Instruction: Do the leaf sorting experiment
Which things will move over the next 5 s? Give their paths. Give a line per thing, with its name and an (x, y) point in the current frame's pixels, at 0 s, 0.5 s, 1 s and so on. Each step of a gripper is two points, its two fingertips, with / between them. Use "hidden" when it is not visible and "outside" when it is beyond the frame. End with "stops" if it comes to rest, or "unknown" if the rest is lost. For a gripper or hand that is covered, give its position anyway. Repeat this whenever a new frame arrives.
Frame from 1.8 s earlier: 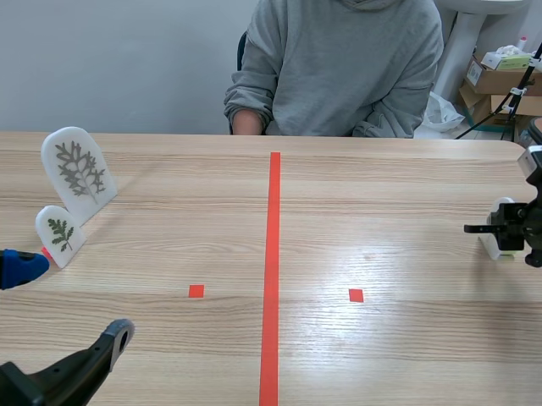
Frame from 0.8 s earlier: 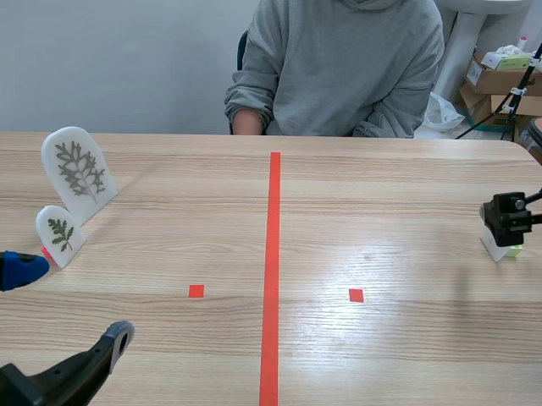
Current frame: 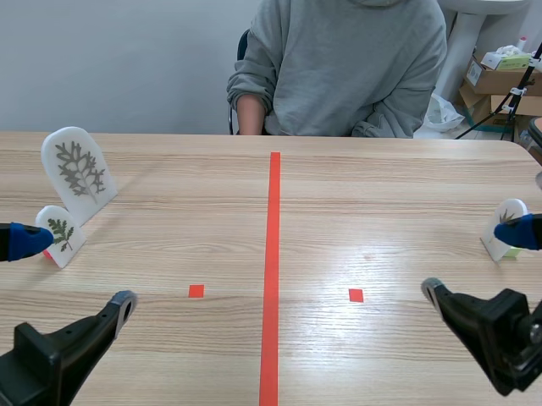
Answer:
robot's left gripper: (62, 247)/(135, 299) (62, 250)/(132, 305) (62, 250)/(132, 305) (62, 250)/(132, 305) (62, 250)/(132, 305) (62, 250)/(132, 305) (62, 250)/(132, 304) (61, 250)/(134, 301) (61, 250)/(134, 301) (61, 250)/(134, 301) (107, 268)/(162, 312)
robot's right gripper: (424, 276)/(493, 228) (393, 278)/(461, 228) (392, 280)/(459, 228) (392, 280)/(459, 228) (392, 280)/(459, 228) (392, 280)/(459, 228) (392, 280)/(459, 228) (392, 282)/(459, 230) stops

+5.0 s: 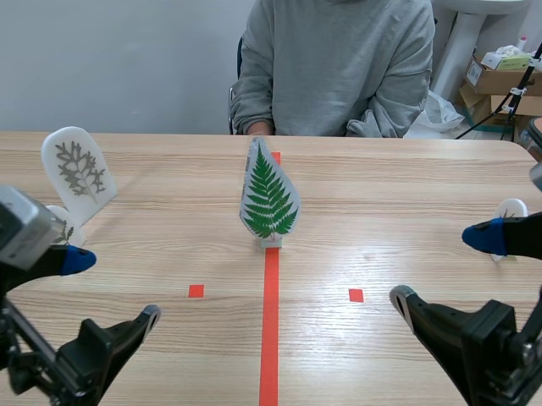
green fern leaf card on a stand: (269, 196) (269, 196) (269, 196) (269, 196) (272, 199) (275, 205) (233, 195) (135, 167) (111, 170) (111, 173) (103, 173)
robot's left gripper: (107, 268)/(162, 312) (187, 231)/(223, 267) (249, 214)/(288, 240) (265, 207)/(307, 231) (279, 211)/(293, 219) (288, 211)/(288, 211) (255, 188)/(255, 188) (148, 162)/(148, 162) (122, 164)/(122, 164) (114, 164)/(124, 166) (97, 164)/(141, 169)

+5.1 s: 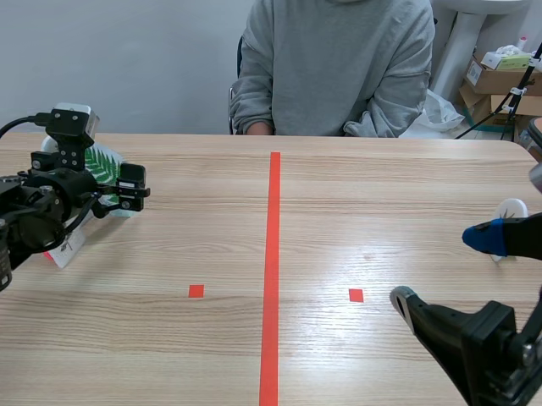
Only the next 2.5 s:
robot's left gripper: (97, 168)/(141, 173) (58, 183)/(107, 196) (74, 250)/(132, 281) (103, 279)/(163, 325) (102, 288)/(161, 338) (101, 286)/(160, 338)
robot's right gripper: (393, 286)/(460, 234) (393, 286)/(460, 234) (394, 288)/(460, 235) (399, 312)/(458, 235) (420, 328)/(477, 266) (419, 328)/(477, 266)

